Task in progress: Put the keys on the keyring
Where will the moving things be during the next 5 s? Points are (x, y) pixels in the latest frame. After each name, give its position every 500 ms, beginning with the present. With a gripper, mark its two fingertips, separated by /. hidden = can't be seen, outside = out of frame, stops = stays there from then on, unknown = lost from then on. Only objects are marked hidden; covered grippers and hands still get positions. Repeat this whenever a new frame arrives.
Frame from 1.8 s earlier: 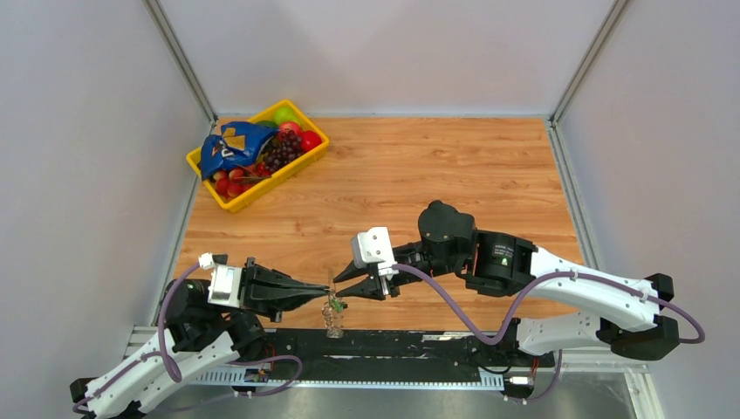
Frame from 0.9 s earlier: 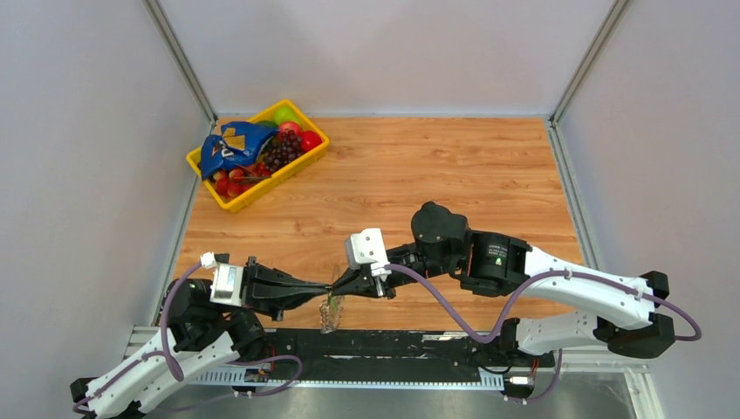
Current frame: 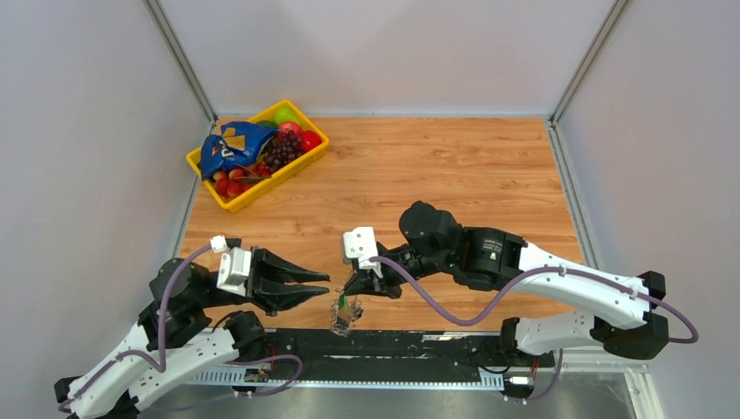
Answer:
metal keyring plate with small rings: (345, 313) (342, 309) (341, 309) (344, 312) (340, 310) (339, 308) (340, 308) (343, 299) (335, 293) stops
green-tagged key: (342, 302) (342, 303) (342, 303) (341, 304) (338, 302) (340, 302) (344, 303) (346, 296) (338, 290) (330, 281) (328, 281)
robot's left gripper: (330, 275)/(330, 287) (342, 284)/(342, 294) (340, 282)/(340, 292) (340, 279)/(340, 292) (339, 279)/(340, 293) (339, 285)/(339, 289) (341, 285)/(341, 285) (339, 278)/(339, 278) (329, 271)/(329, 271) (324, 265)/(324, 265) (321, 264)/(321, 264)
robot's right gripper: (344, 291)/(344, 291) (345, 294)/(345, 294) (344, 295)/(344, 295) (343, 294)/(343, 294) (341, 294)/(341, 294) (341, 293)/(341, 293) (342, 294)/(341, 290) (353, 288)/(352, 273) (347, 277)/(347, 264) (341, 274)/(341, 263) (333, 275)/(333, 266)

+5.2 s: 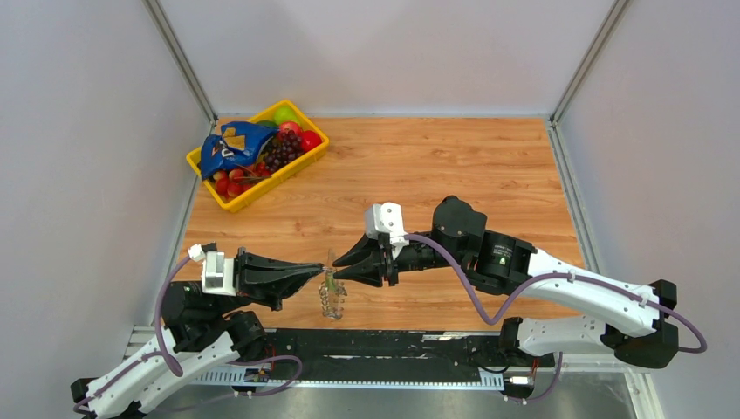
metal keyring plate with small rings: (332, 291) (332, 291) (333, 291) (339, 300) stops
green-tagged key: (331, 282) (330, 284) (330, 285) (340, 295) (342, 301) (336, 299) stops
robot's left gripper: (322, 265)/(322, 265) (323, 265)/(323, 265) (321, 264)/(322, 272) (327, 269)/(328, 290) (334, 273)/(335, 293) (336, 275)/(336, 290) stops
robot's right gripper: (333, 275)/(332, 266) (329, 272)/(329, 271) (331, 274)/(331, 274) (336, 284)/(336, 284) stops

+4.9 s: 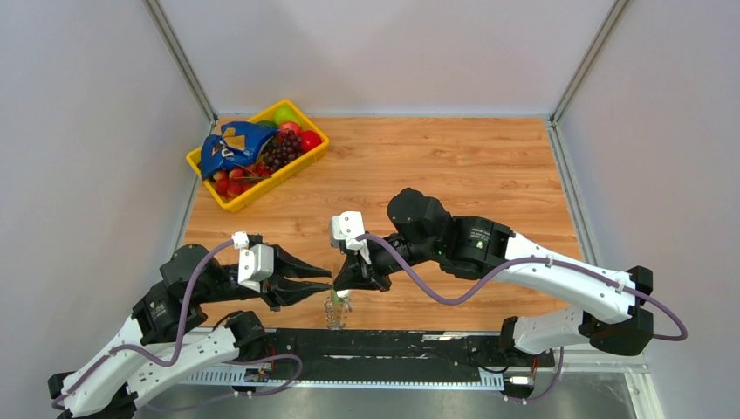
metal keyring plate with small rings: (336, 303) (335, 303) (335, 303) (336, 300) (335, 295) (332, 294) (330, 293) stops
green-tagged key: (334, 296) (335, 297) (336, 297) (336, 295) (336, 292) (333, 290) (329, 289) (326, 287) (326, 286) (325, 284) (324, 280)
robot's left gripper: (333, 272)/(334, 284) (333, 272)/(334, 284) (335, 272)/(335, 283) (337, 279)/(337, 279) (335, 273)/(335, 273) (329, 268)/(329, 268) (323, 267)/(323, 267) stops
robot's right gripper: (334, 287)/(334, 287) (334, 287)/(334, 287) (334, 287)/(334, 287) (335, 287)/(335, 287) (342, 286)/(341, 273) (343, 277)/(343, 265) (335, 271)/(336, 261) (331, 273)/(332, 265) (330, 272)/(331, 265) (329, 274)/(329, 267) (327, 272)/(327, 272)

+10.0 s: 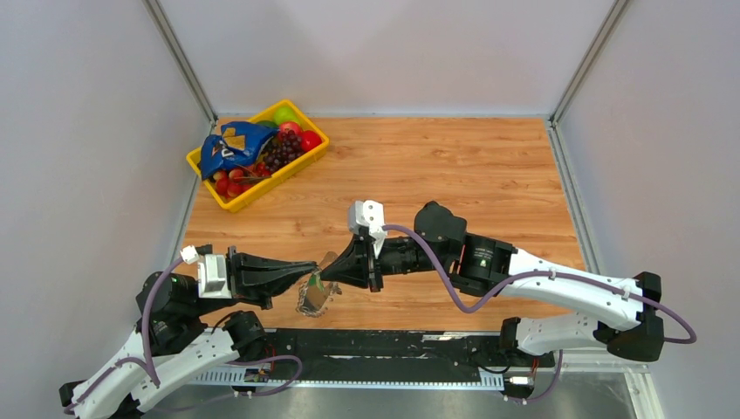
metal keyring plate with small rings: (317, 287) (314, 288) (318, 288) (316, 288) (316, 289) (317, 289) (319, 293) (324, 299) (337, 311) stops
green-tagged key: (313, 281) (313, 284) (318, 286) (315, 282) (317, 283) (319, 284) (324, 288) (331, 294) (342, 308) stops
robot's left gripper: (316, 262)/(316, 262) (316, 262)/(316, 262) (314, 262)/(314, 262) (314, 261)/(314, 261) (314, 261)/(314, 261) (314, 261)/(314, 261) (312, 260)/(312, 260) (312, 262)/(313, 269) (325, 270)/(326, 285) (336, 279)/(336, 294) (338, 282)/(338, 296)
robot's right gripper: (321, 277)/(321, 277) (318, 285)/(318, 285) (326, 285)/(327, 275) (325, 278)/(326, 267) (321, 274)/(322, 265) (315, 274)/(316, 265) (314, 271)/(314, 271) (320, 278)/(320, 278) (339, 300)/(339, 300) (342, 298)/(342, 298) (337, 294)/(337, 294)

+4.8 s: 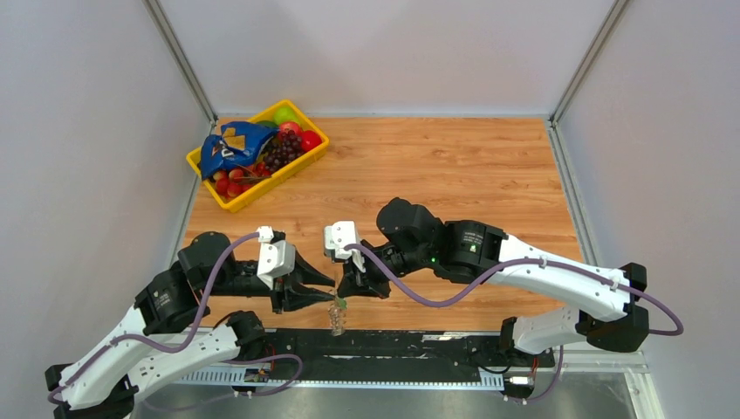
metal keyring plate with small rings: (338, 308) (338, 309) (338, 308) (334, 298) (323, 287) (305, 280) (290, 278) stops
green-tagged key: (341, 304) (341, 306) (341, 302) (337, 292) (322, 280) (300, 272) (285, 269) stops
robot's left gripper: (337, 281)/(337, 296) (339, 284)/(339, 291) (340, 286)/(340, 286) (334, 277)/(334, 277) (320, 266)/(320, 266) (290, 253)/(290, 253) (274, 253)/(274, 253) stops
robot's right gripper: (338, 294)/(338, 294) (337, 294)/(337, 294) (338, 293)/(338, 293) (347, 278)/(348, 267) (342, 276)/(343, 267) (341, 258)/(341, 247) (317, 261)/(316, 248) (297, 262)/(296, 249) (291, 266)/(291, 252) (285, 261)/(285, 258) (288, 262)/(288, 262)

